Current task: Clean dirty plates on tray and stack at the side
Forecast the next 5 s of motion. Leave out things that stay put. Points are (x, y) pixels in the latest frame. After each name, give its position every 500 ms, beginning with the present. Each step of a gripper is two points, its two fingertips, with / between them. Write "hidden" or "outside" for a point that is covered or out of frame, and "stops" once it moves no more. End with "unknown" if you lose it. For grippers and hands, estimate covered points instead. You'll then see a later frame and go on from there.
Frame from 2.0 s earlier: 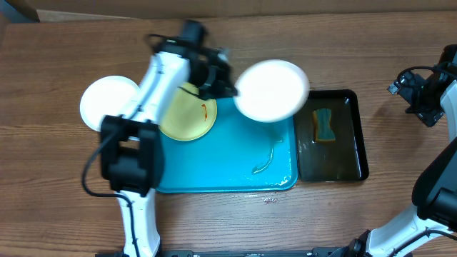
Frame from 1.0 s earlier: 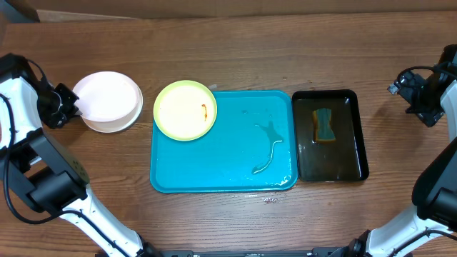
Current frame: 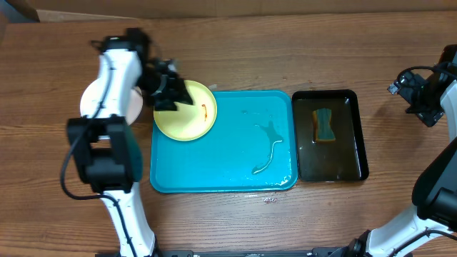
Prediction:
robot's left gripper: (182, 108)/(196, 103) (204, 105)/(223, 105) (224, 108)/(250, 111) (217, 108)/(253, 111) (217, 108)/(253, 111) (217, 108)/(253, 111) (217, 108)/(253, 111) (216, 108)/(253, 111) (216, 108)/(253, 111) (216, 108)/(253, 111) (213, 106)/(250, 109)
robot's right gripper: (393, 91)/(418, 115) (382, 88)/(404, 112) (335, 116)/(351, 126) (315, 128)/(335, 131) (318, 132)/(336, 135) (315, 133)/(339, 136) (314, 123)/(338, 126) (321, 123)/(328, 125) (322, 115)/(331, 116) (311, 114)/(338, 118) (318, 105)/(345, 113)

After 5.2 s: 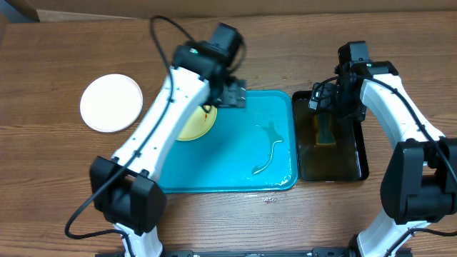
robot's left gripper: (194, 102)/(231, 99) (134, 98)/(158, 88) (145, 110)/(161, 104) (157, 118)/(171, 115) (155, 116)/(168, 114) (150, 110)/(165, 107) (151, 112)/(164, 110) (167, 120)/(179, 117) (193, 128)/(206, 127) (175, 112)/(187, 110) (143, 103)/(160, 100)

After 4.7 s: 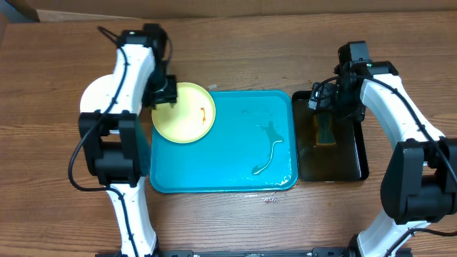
yellow plate: (184, 113) (184, 113) (186, 115) (192, 119) (197, 123) (195, 123) (191, 122) (186, 122) (184, 121) stops
robot's left gripper: (154, 108)/(169, 106) (145, 102)/(163, 98) (146, 103)/(169, 101) (161, 109)/(183, 107) (173, 116)/(195, 115) (196, 124)/(217, 125) (159, 118)/(180, 115) (167, 117)/(187, 114) (195, 119)/(196, 119) (217, 123)/(217, 123) (203, 118)/(203, 118)

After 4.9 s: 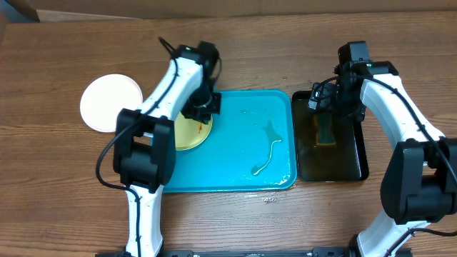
yellow plate: (181, 121) (181, 121) (181, 121) (194, 123) (208, 125) (213, 126) (213, 126) (213, 126) (214, 125) (215, 123) (216, 121)
robot's left gripper: (206, 122)/(206, 122) (203, 113)/(203, 113) (208, 120)/(209, 120) (213, 125)/(215, 125) (249, 132)/(249, 131) (198, 101)/(217, 99) (181, 120)/(196, 118) (183, 124)/(198, 121) (184, 123)/(190, 122) (186, 125)/(187, 124) (180, 125)/(193, 123)

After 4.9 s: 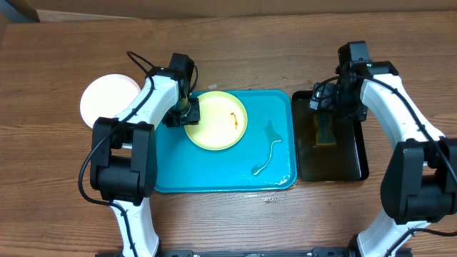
yellow plate: (216, 121) (216, 121) (217, 121) (218, 121) (218, 121) (221, 121) (226, 121) (232, 123) (236, 124) stops
green and yellow sponge: (325, 129) (326, 131) (327, 133) (328, 134) (327, 131) (334, 128) (336, 120) (328, 120) (300, 119) (243, 116) (243, 118)
robot's left gripper: (180, 125)/(193, 124) (187, 122)/(187, 122) (187, 121)/(187, 121) (188, 121)/(188, 121) (185, 121)/(192, 121) (190, 129)/(195, 128) (197, 123)/(197, 123) (206, 130)/(206, 130) stops
robot's right gripper: (315, 105)/(347, 115) (315, 112)/(347, 120) (323, 139)/(330, 140) (316, 131)/(333, 134) (326, 130)/(326, 130) (334, 126)/(334, 126) (338, 116)/(338, 116) (339, 122)/(340, 122) (295, 104)/(295, 104) (249, 107)/(249, 106) (249, 109)/(253, 107)

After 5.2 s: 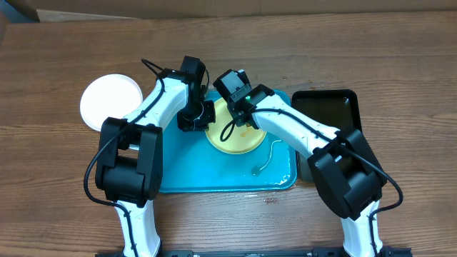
yellow plate: (236, 124) (236, 124) (236, 124) (236, 124) (236, 128) (235, 131) (236, 127) (237, 125) (237, 125) (238, 122) (244, 105)
green and yellow sponge: (243, 116) (252, 116) (253, 115) (256, 118) (256, 122) (250, 133) (236, 126) (258, 125) (304, 128) (341, 131) (342, 129)
robot's right gripper: (252, 108)/(256, 106) (255, 111)/(261, 109) (247, 113)/(257, 109) (259, 115)/(260, 115) (258, 127)/(258, 127) (253, 137)/(253, 137) (228, 141)/(228, 141) (280, 111)/(280, 111) (342, 127)/(342, 127) (336, 121)/(359, 125) (375, 92)/(409, 108)

